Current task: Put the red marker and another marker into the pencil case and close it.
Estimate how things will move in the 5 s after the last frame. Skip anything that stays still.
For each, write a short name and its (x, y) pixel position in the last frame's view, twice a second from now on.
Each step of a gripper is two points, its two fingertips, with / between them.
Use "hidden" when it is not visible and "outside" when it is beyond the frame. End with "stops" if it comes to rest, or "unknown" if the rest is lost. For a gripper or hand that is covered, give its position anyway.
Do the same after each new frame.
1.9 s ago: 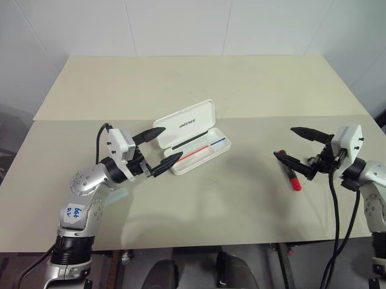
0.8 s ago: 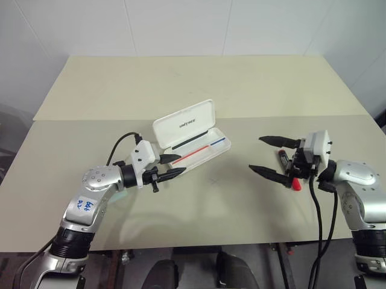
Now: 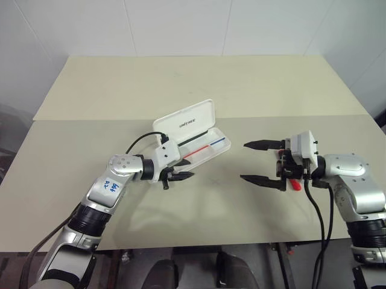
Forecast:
white pencil case: (192, 137) (191, 135) (204, 144) (217, 154) (220, 158) (223, 162) (223, 159) (220, 153) (222, 152) (221, 152) (219, 151)
small grey eraser: hidden hidden hidden (320, 168) (319, 167) (318, 167) hidden (315, 164) (317, 165) (316, 165) (314, 163)
left gripper: (191, 163)/(195, 173) (186, 166)/(190, 176) (192, 174)/(194, 181) (197, 181)/(198, 186) (202, 184)/(204, 198) (207, 184)/(210, 211) (203, 170)/(210, 193) (193, 162)/(200, 186) (203, 163)/(208, 189) (207, 151)/(212, 182) (200, 142)/(205, 174)
right gripper: (244, 145)/(240, 176) (259, 141)/(255, 173) (261, 135)/(256, 168) (262, 129)/(258, 163) (261, 132)/(257, 165) (259, 134)/(256, 167) (268, 137)/(259, 164) (292, 146)/(274, 164) (302, 152)/(280, 166) (303, 171)/(278, 177) (289, 176)/(277, 178)

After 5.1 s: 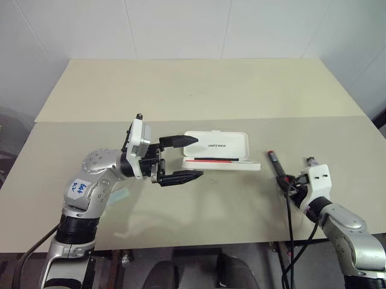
white pencil case: (218, 151) (218, 151) (218, 151) (216, 153) (216, 158) (216, 159) (217, 160) (217, 164) stops
red and black marker: (280, 170) (291, 140) (236, 119) (214, 148) (206, 173) (207, 176) (212, 167) (217, 170) stops
green-capped highlighter: (107, 202) (105, 203) (104, 204) (101, 207) stops
left gripper: (198, 140)/(204, 173) (195, 137)/(201, 170) (179, 134)/(186, 164) (166, 142)/(176, 170) (164, 145)/(175, 174) (165, 145)/(176, 174) (166, 145)/(177, 174) (167, 146)/(177, 175) (168, 146)/(177, 175) (154, 154)/(165, 183) (117, 176)/(129, 204)
right gripper: (286, 176)/(277, 178) (297, 145)/(289, 148) (245, 122)/(239, 128) (222, 147)/(219, 154) (214, 169)/(213, 178) (216, 173)/(215, 182) (220, 162)/(218, 172) (218, 158)/(221, 179) (209, 147)/(210, 174) (219, 145)/(222, 174) (247, 147)/(251, 178)

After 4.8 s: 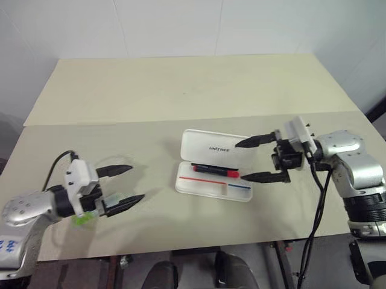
green-capped highlighter: (100, 208) (100, 208) (99, 208) (99, 209) (99, 210) (102, 205) (138, 178) (179, 176) (198, 184) (200, 186) (201, 187)
left gripper: (133, 167)/(145, 195) (93, 191)/(106, 219) (92, 193)/(104, 220) (94, 199)/(103, 218) (97, 205)/(103, 217) (100, 202)/(107, 210) (136, 174)/(141, 185) (178, 171)/(180, 184) (197, 178)/(197, 191) (200, 175)/(200, 191) (200, 167)/(199, 190)
right gripper: (235, 146)/(240, 177) (265, 148)/(268, 179) (261, 162)/(267, 195) (255, 161)/(262, 196) (247, 157)/(256, 194) (243, 159)/(252, 195) (255, 161)/(260, 195) (276, 168)/(277, 201) (284, 169)/(281, 203) (282, 163)/(276, 195) (287, 156)/(274, 182)

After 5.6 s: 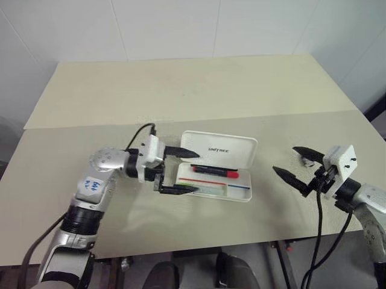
small grey eraser: (308, 160) (307, 160) (306, 160) (298, 154) (267, 166) (240, 185) (238, 190) stops
left gripper: (200, 156)/(199, 188) (191, 145)/(192, 180) (188, 141)/(190, 176) (188, 142)/(190, 177) (188, 153)/(190, 188) (190, 163)/(191, 197) (196, 168)/(198, 204) (198, 166)/(199, 201) (191, 165)/(193, 196) (182, 163)/(183, 179) (173, 152)/(173, 153)
right gripper: (293, 148)/(273, 167) (316, 151)/(290, 159) (311, 153)/(297, 155) (297, 147)/(290, 150) (261, 160)/(258, 167) (233, 181)/(232, 188) (231, 186)/(232, 194) (225, 174)/(225, 198) (236, 161)/(234, 190) (249, 155)/(247, 185) (259, 153)/(256, 185)

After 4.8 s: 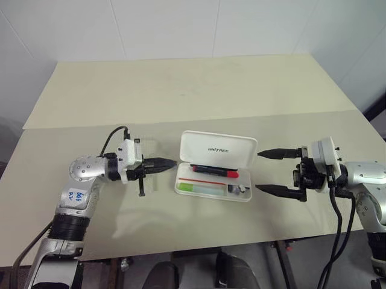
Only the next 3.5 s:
white pencil case: (216, 166) (217, 166) (217, 173) (216, 181) (215, 182) stops
left gripper: (177, 162)/(177, 164) (177, 143)/(177, 145) (188, 145)/(188, 148) (195, 166)/(195, 168) (204, 178)/(204, 180) (198, 169)/(198, 171) (177, 152)/(180, 164) (159, 140)/(168, 171)
right gripper: (257, 154)/(255, 185) (260, 152)/(257, 184) (260, 152)/(256, 183) (260, 152)/(255, 183) (259, 153)/(253, 184) (258, 156)/(252, 187) (270, 154)/(266, 184) (296, 142)/(289, 170)

